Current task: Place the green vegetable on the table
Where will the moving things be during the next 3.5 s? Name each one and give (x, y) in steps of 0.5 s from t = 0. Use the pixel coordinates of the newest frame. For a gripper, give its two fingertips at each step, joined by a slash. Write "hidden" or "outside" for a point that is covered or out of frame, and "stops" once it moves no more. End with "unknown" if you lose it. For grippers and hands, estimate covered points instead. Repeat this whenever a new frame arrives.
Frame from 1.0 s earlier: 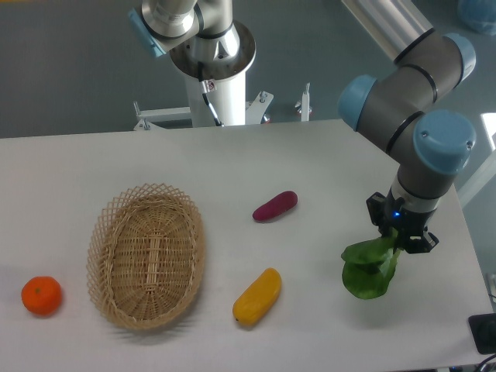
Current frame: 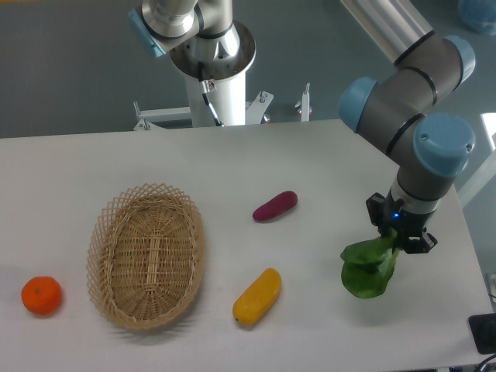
green leafy bok choy: (371, 265) (360, 270) (317, 263) (292, 252) (288, 244) stops
gripper: (388, 253)/(377, 243) (377, 259)/(366, 250) (333, 251)/(324, 241) (314, 252)/(296, 229) (331, 261)/(304, 230) (368, 273)/(336, 240) (397, 276)/(361, 241) (415, 275)/(378, 241)

